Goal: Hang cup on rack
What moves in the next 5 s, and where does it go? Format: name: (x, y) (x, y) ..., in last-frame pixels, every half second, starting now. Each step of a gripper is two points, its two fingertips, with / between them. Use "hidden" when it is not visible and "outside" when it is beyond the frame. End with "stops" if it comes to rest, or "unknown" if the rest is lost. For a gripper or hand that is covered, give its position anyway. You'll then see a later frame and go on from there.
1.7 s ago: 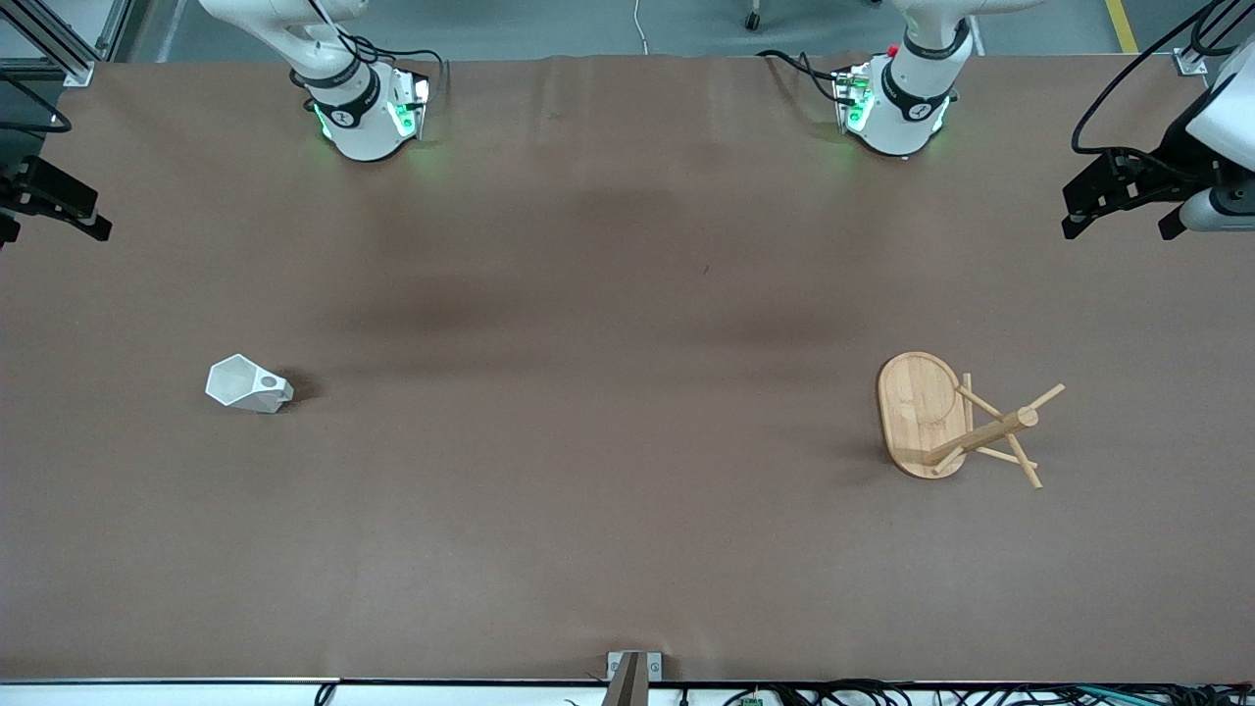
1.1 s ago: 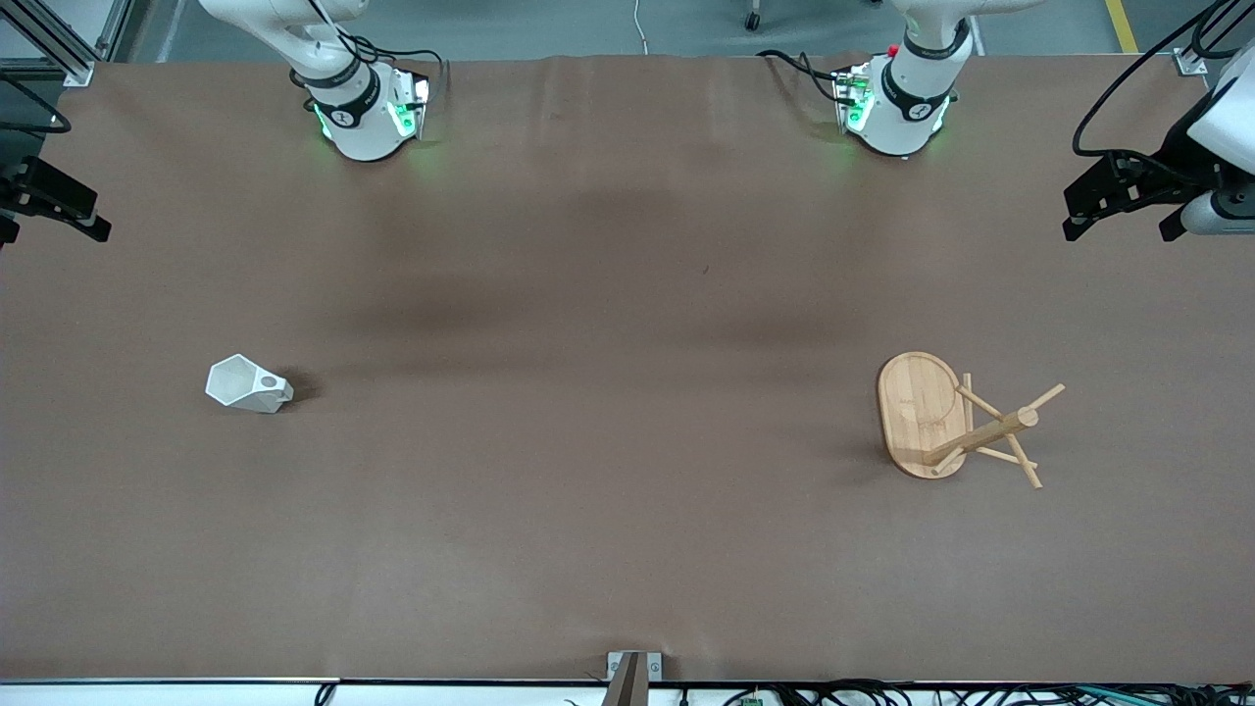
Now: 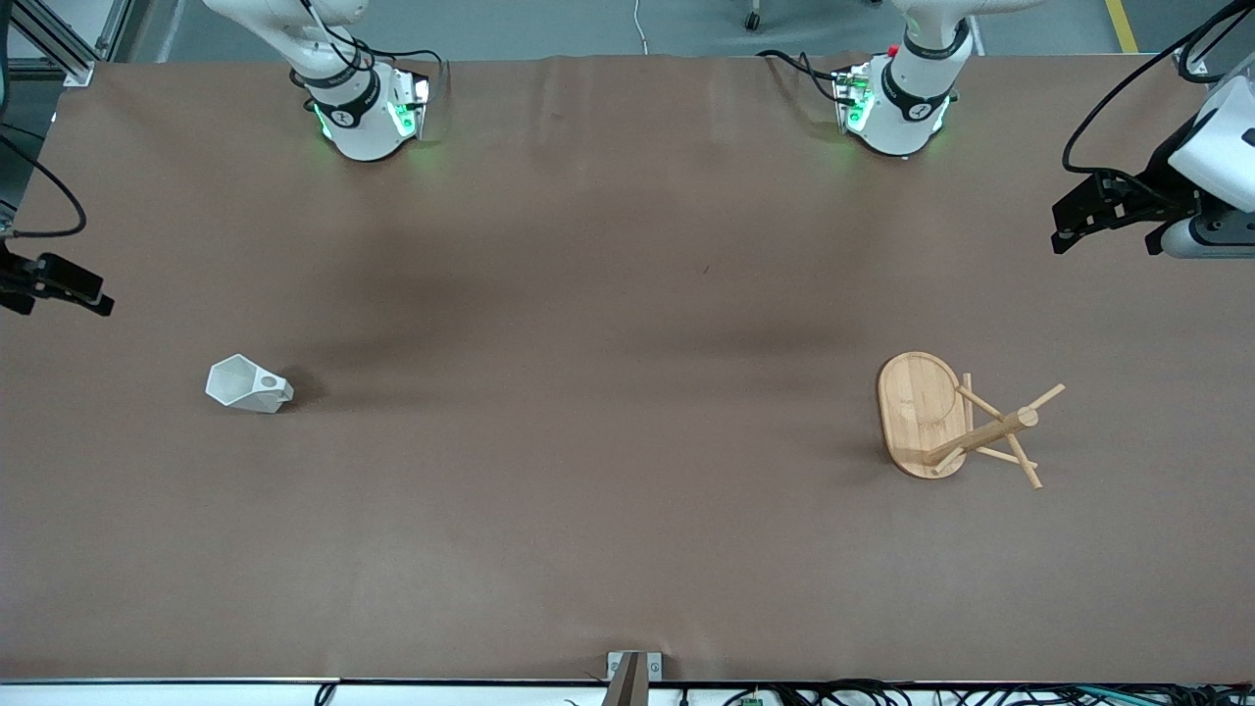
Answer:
white faceted cup: (247, 384) (247, 384) (247, 384) (247, 384) (247, 384) (241, 385) (232, 386) (301, 369) (395, 353) (490, 337) (585, 321)
robot's left gripper: (1058, 247)/(1145, 248) (1058, 248)/(1145, 249) (1058, 249)/(1145, 249) (1058, 249)/(1145, 249) (1055, 254)/(1140, 254) (1055, 254)/(1140, 254) (1055, 253)/(1141, 254) (1059, 251)/(1148, 253) (966, 247)/(1053, 263) (810, 193)/(883, 232) (712, 158)/(765, 213)
robot's right gripper: (33, 307)/(106, 308) (72, 359)/(136, 362) (137, 380)/(191, 382) (172, 375)/(221, 377) (195, 373)/(228, 375) (219, 377)/(221, 378) (196, 378)/(198, 378) (266, 365)/(267, 365) (384, 350)/(385, 349) (492, 338)/(493, 338) (564, 322)/(565, 321)

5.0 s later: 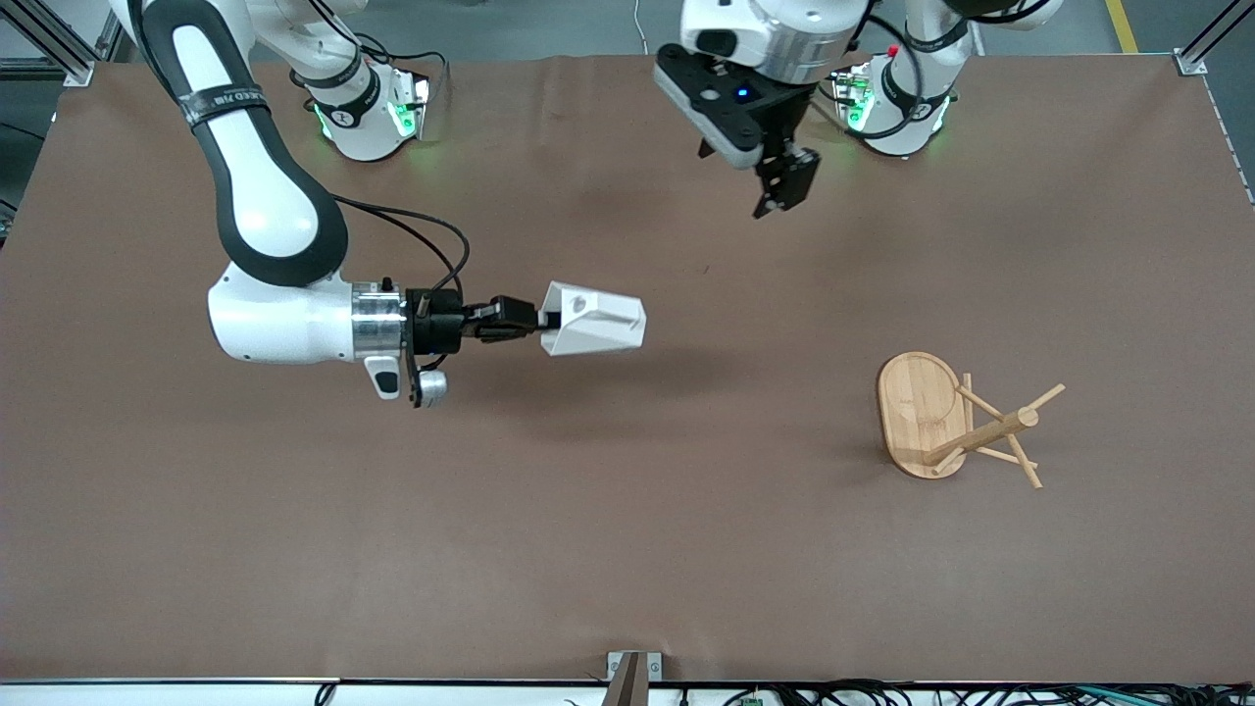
white faceted cup: (592, 320) (602, 291) (611, 262) (618, 243) (618, 243) (619, 242) (620, 241) (639, 257) (733, 309) (812, 351) (843, 367)
robot's left gripper: (707, 158)/(758, 214) (670, 188)/(699, 250) (652, 179)/(677, 242) (651, 188)/(670, 252) (646, 199)/(665, 262) (637, 203)/(655, 266) (637, 217)/(651, 264) (648, 222)/(667, 270) (739, 270)/(780, 312) (790, 310)/(844, 333) (831, 324)/(885, 338)
robot's right gripper: (567, 318)/(567, 317) (582, 263)/(583, 262) (592, 249)/(592, 248) (593, 248)/(594, 247) (594, 247)/(595, 246) (595, 245)/(596, 244) (595, 245)/(596, 244) (586, 249)/(593, 237) (431, 308)/(456, 282) (232, 307)/(279, 287) (43, 277)/(126, 262)

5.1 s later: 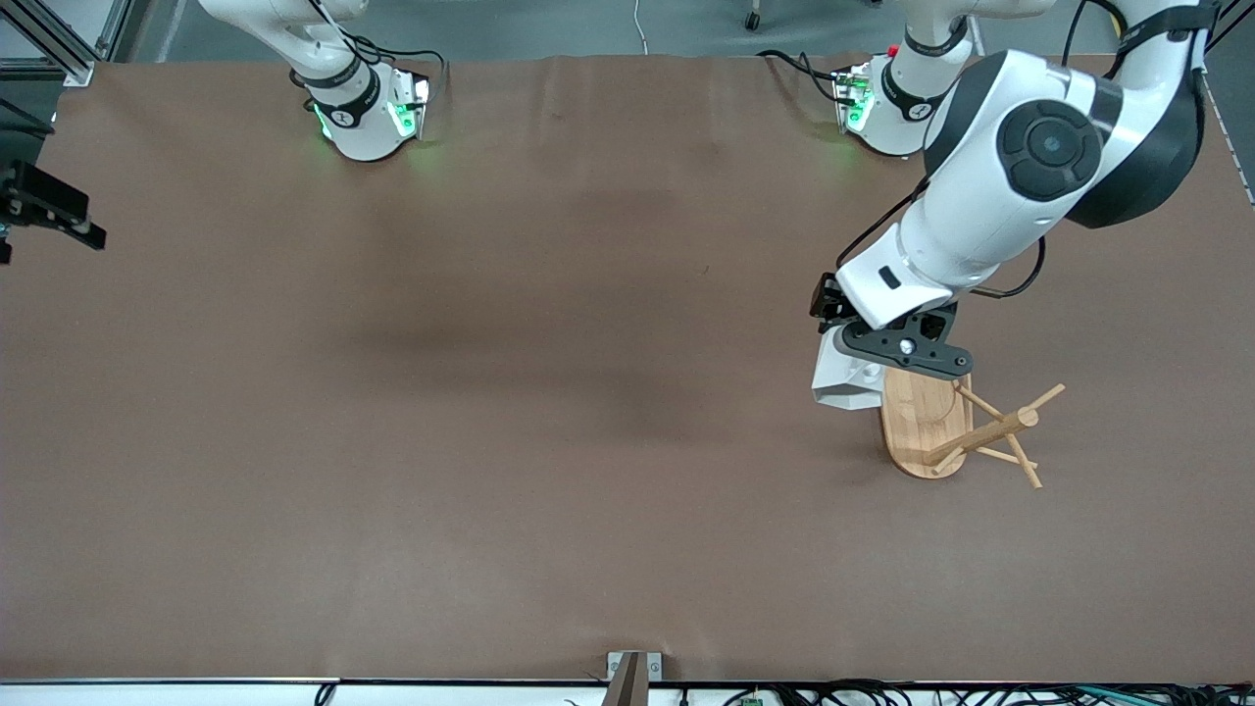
white faceted cup: (849, 371) (852, 377) (880, 378) (909, 381) (922, 387) (928, 391) (928, 396) (935, 402) (947, 406) (952, 412) (957, 418)
robot's left gripper: (826, 327)/(878, 341) (832, 341)/(881, 357) (866, 339)/(913, 356) (896, 343)/(943, 361) (900, 348)/(945, 367) (914, 353)/(960, 372) (912, 358)/(957, 379) (922, 364)/(966, 384) (933, 365)/(977, 387) (939, 375)/(983, 397) (941, 381)/(1002, 410)
robot's right gripper: (15, 256)/(102, 242) (1, 228)/(92, 221) (28, 243)/(113, 240) (33, 241)/(116, 242) (32, 241)/(115, 242) (30, 242)/(113, 244) (22, 244)/(107, 247) (17, 247)/(103, 250) stops

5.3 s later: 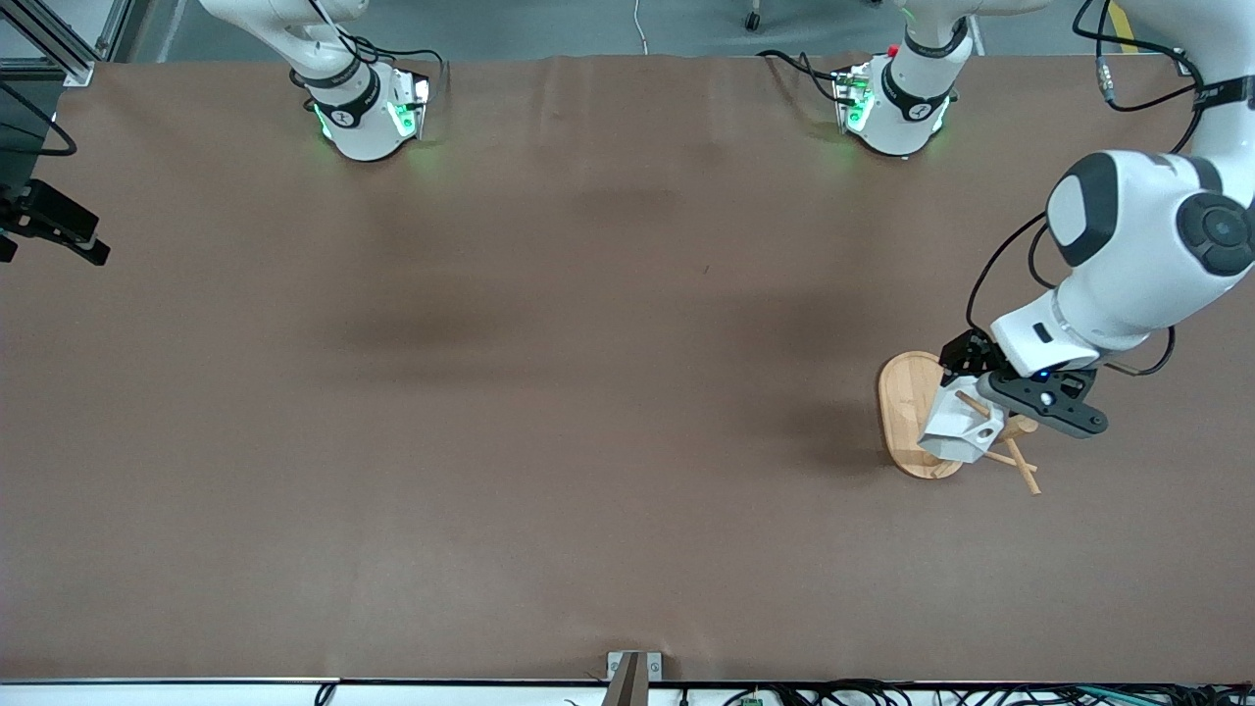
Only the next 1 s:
robot's left gripper: (948, 382)/(1012, 410) (989, 332)/(1064, 349) (1047, 268)/(1136, 281)

